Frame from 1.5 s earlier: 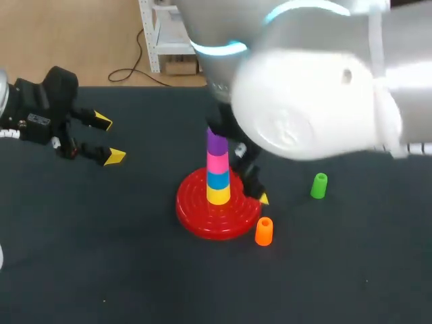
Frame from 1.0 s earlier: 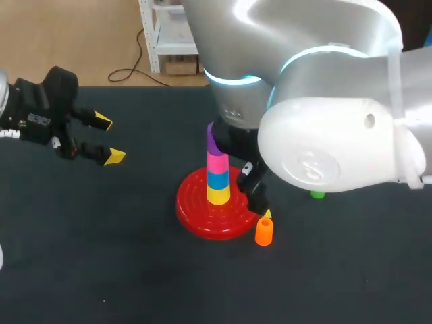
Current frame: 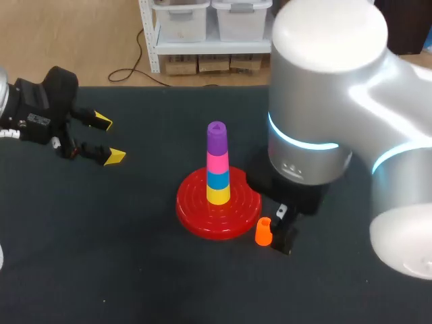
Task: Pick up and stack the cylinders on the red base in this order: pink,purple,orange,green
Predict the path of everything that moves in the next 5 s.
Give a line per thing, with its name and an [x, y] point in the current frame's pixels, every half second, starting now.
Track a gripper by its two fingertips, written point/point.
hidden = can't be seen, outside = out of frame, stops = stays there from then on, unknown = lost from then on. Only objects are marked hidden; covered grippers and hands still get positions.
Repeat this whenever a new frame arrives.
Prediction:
robot's right gripper: [285, 246]/[307, 205] [282, 252]/[303, 215] [268, 251]/[290, 215] [261, 243]/[284, 210] [259, 238]/[282, 205] [257, 236]/[281, 203] [259, 241]/[282, 208] [262, 234]/[274, 217] stops

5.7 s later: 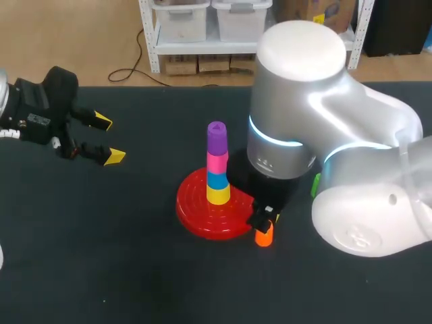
orange cylinder: [265, 232] [267, 221] [265, 200] [262, 184] [256, 163] [244, 121] [233, 108] [222, 112] [216, 115] [216, 119] [216, 120]
robot's right gripper: [264, 230]/[270, 220] [267, 222]/[274, 212] [264, 192]/[271, 182] [261, 181]/[268, 171] [255, 165]/[262, 156] [242, 112]/[249, 101] [235, 103]/[241, 91] [220, 109]/[225, 97] [216, 112]/[222, 101] [215, 115]/[221, 104] [216, 118]/[223, 108]

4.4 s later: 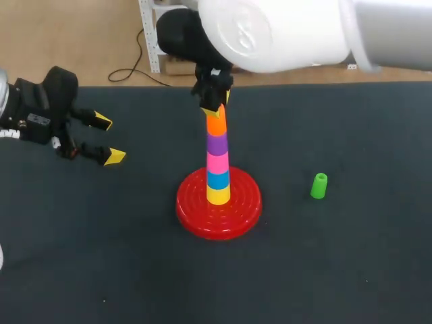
robot's right gripper: [215, 115]/[221, 104] [216, 116]/[223, 106] [211, 111]/[220, 95] [238, 101]/[262, 64] [293, 130]/[320, 97] [309, 150]/[338, 121] [310, 149]/[339, 121] [309, 148]/[338, 122] [321, 174]/[349, 149] [316, 182]/[342, 158] [315, 188]/[341, 164]

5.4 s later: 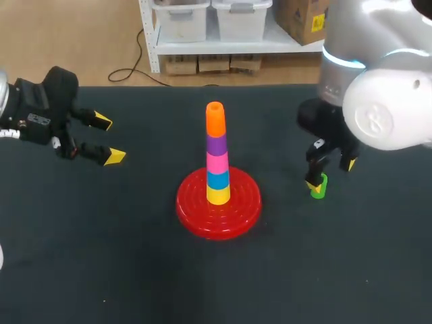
green cylinder: [319, 186] [319, 186] [319, 186] [319, 186] [319, 184] [311, 153] [297, 112] [271, 71] [241, 80] [228, 91] [219, 98]
robot's right gripper: [316, 190]/[344, 169] [321, 182]/[334, 172] [318, 183]/[330, 174] [319, 182]/[328, 175] [318, 180]/[325, 174] [312, 149]/[319, 143] [298, 106]/[305, 98] [274, 58]/[281, 50] [241, 73]/[247, 64] [227, 88]/[232, 78] [219, 94]/[225, 84]

